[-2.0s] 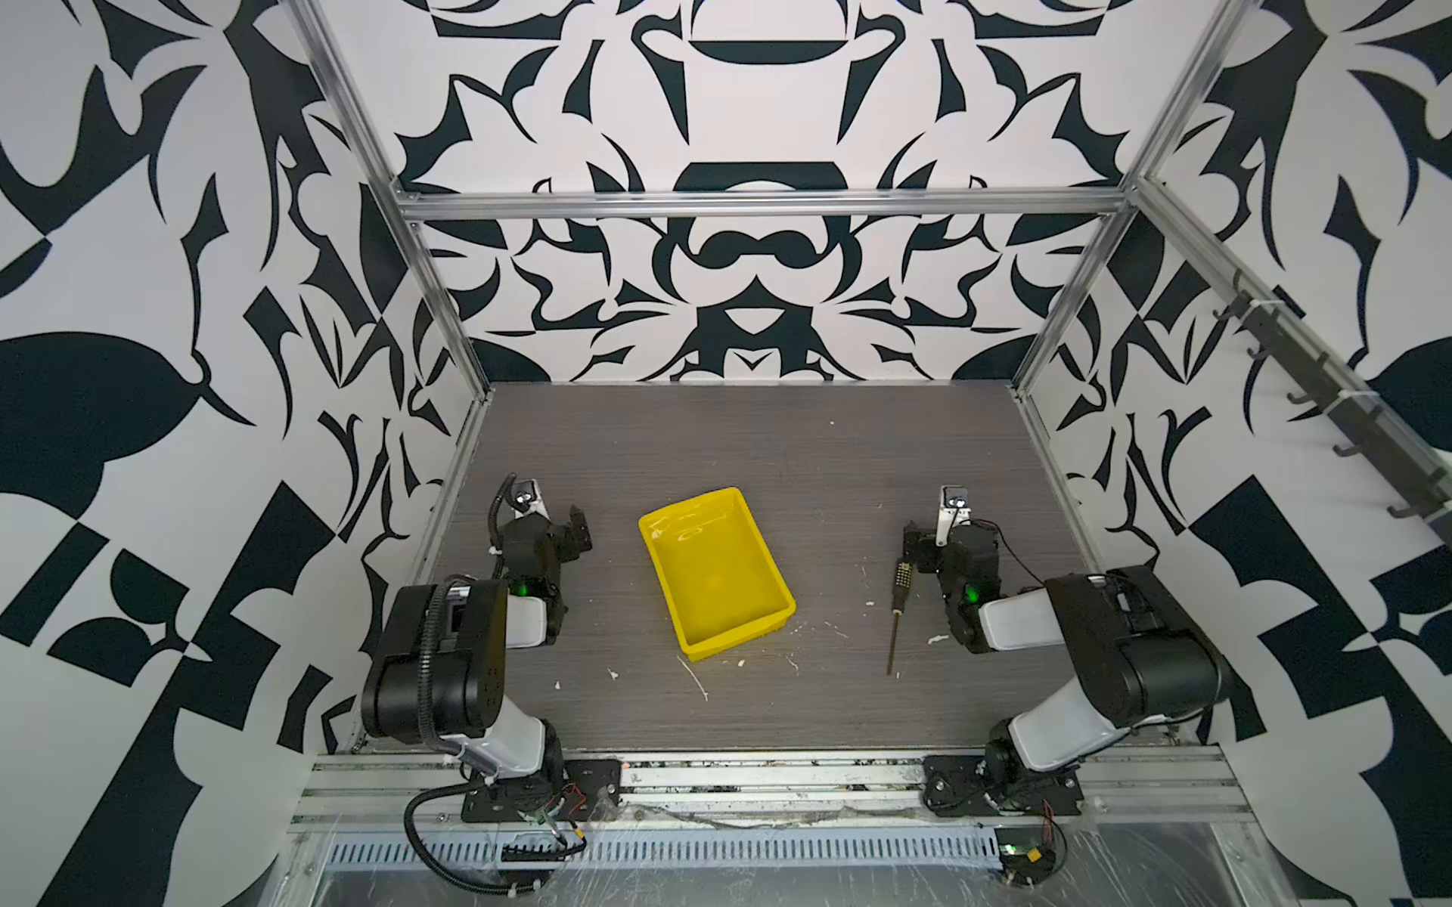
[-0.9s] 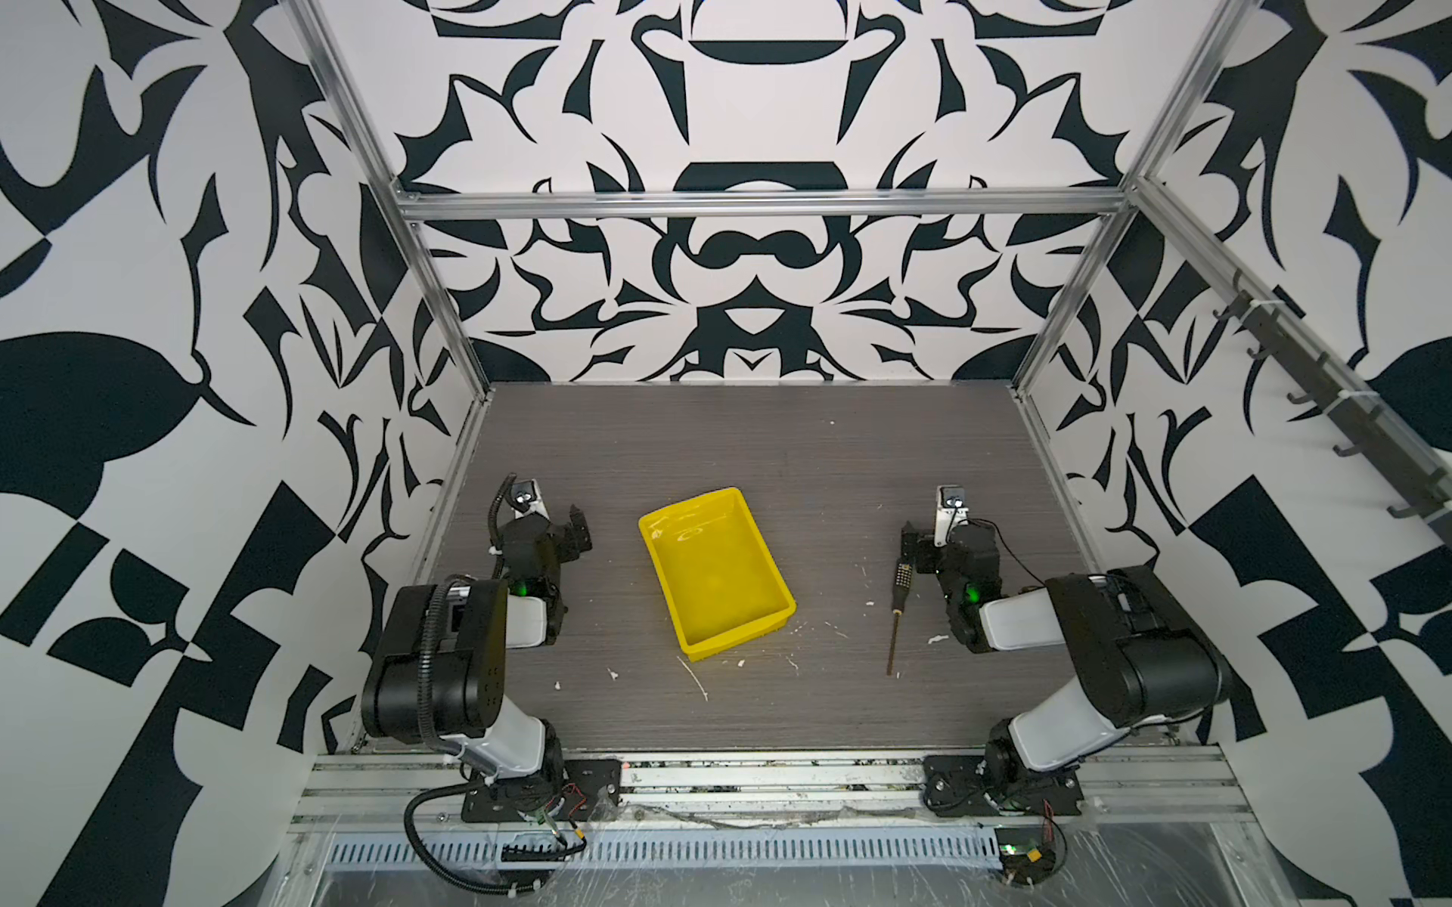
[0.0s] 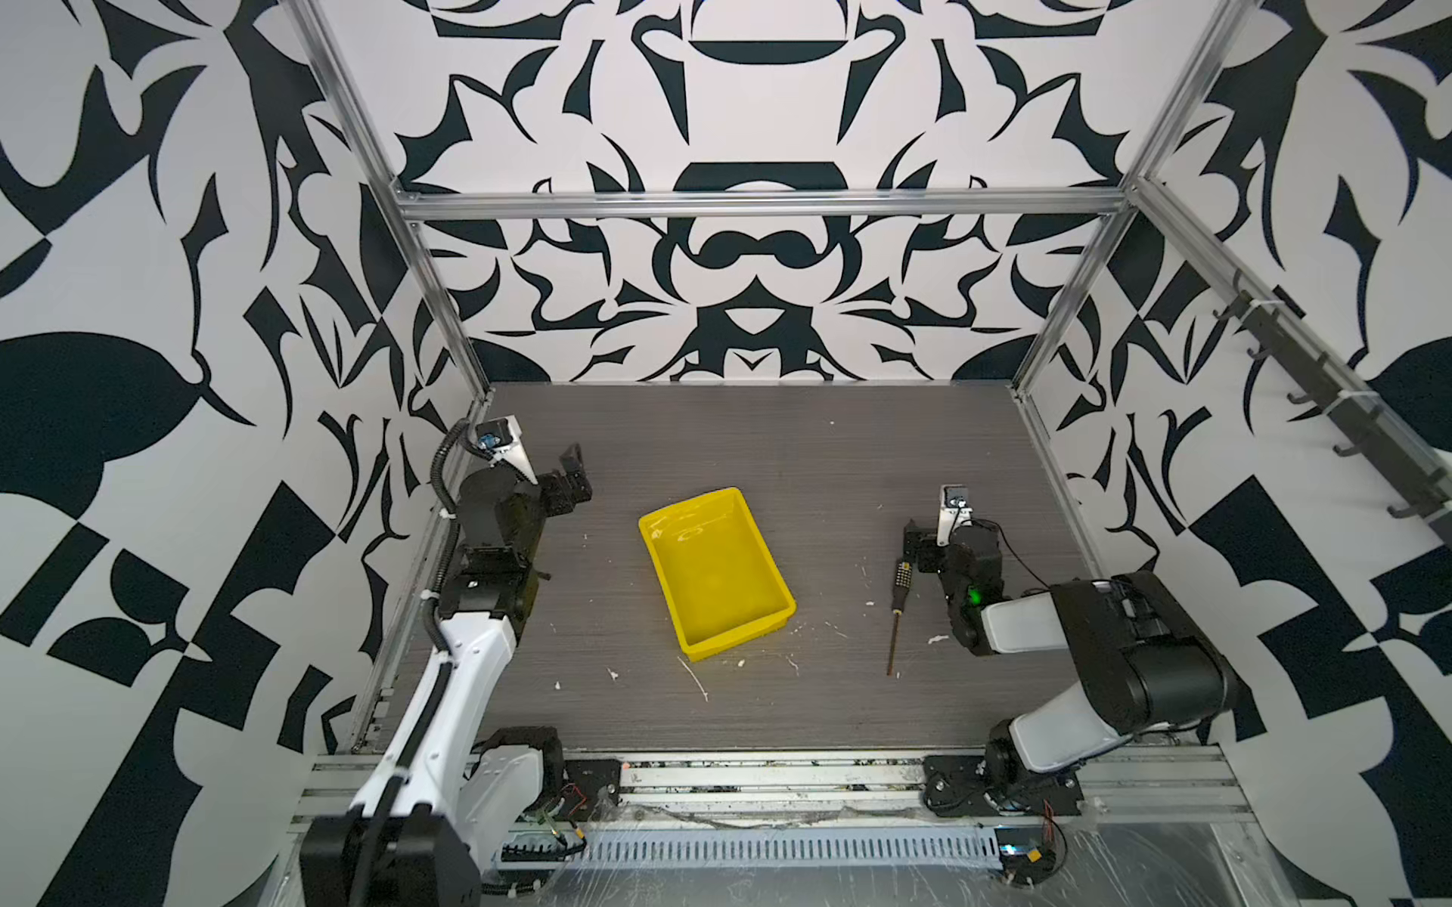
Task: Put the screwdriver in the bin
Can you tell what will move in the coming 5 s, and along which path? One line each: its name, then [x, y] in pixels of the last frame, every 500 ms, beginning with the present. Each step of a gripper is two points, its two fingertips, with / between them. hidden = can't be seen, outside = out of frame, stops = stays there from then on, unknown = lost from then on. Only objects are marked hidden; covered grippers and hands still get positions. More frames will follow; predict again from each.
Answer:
black-handled screwdriver: [898, 610] [898, 610] [898, 610] [898, 610] [898, 610] [898, 610] [900, 610] [899, 610] [896, 610] [894, 599] [827, 551]
left gripper: [524, 449]/[576, 447] [567, 528]/[606, 537] [555, 548]/[590, 567] stops
right gripper: [912, 522]/[962, 522] [912, 517]/[964, 517] [932, 561]/[972, 539] [909, 597]/[938, 569] [896, 606]/[919, 576] [892, 608]/[917, 578] [892, 604]/[915, 574] [892, 600]/[913, 575] [893, 596]/[910, 581] [892, 582]/[907, 573] [822, 532]/[838, 525]

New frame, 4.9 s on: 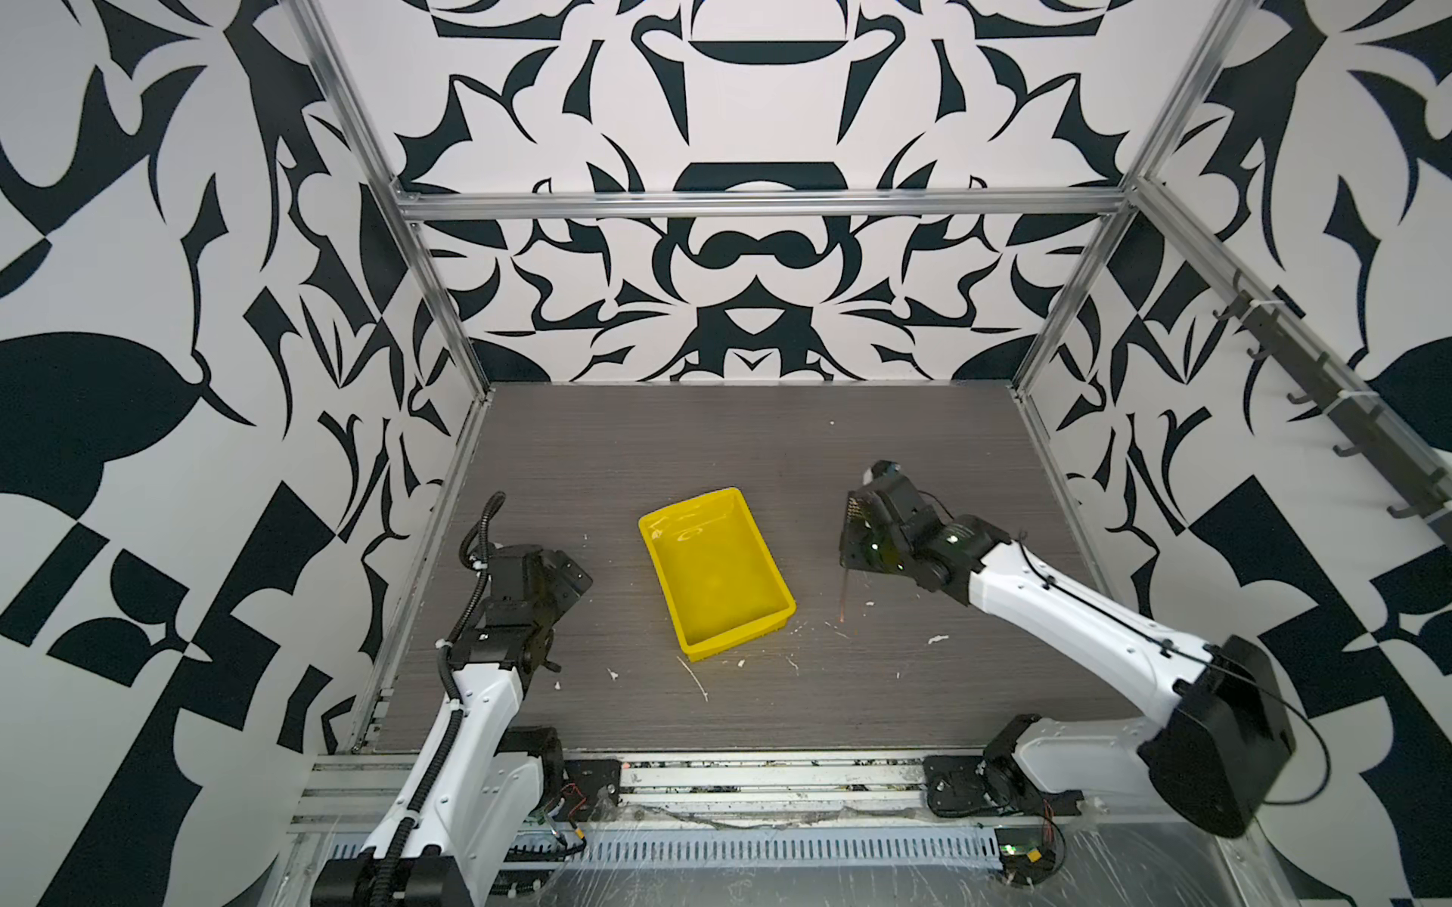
black-handled screwdriver: [849, 553] [742, 544] [742, 567] [767, 560] [746, 562] [721, 569] stops
left gripper: [556, 553]/[585, 576] [558, 556]/[590, 580] [558, 551]/[590, 576] [558, 551]/[590, 576] [558, 551]/[590, 576] [558, 551]/[590, 576] [560, 551]/[591, 576] [560, 551]/[592, 576] [561, 549]/[593, 574] [545, 529]/[582, 543] [525, 516]/[568, 514]
right gripper: [844, 533]/[860, 526] [733, 526]/[749, 519] [731, 546]/[746, 540] [755, 542]/[774, 535] [728, 542]/[755, 519] [789, 526]/[826, 503] [835, 536]/[887, 505] [884, 533]/[938, 517] [909, 526]/[959, 524] stops

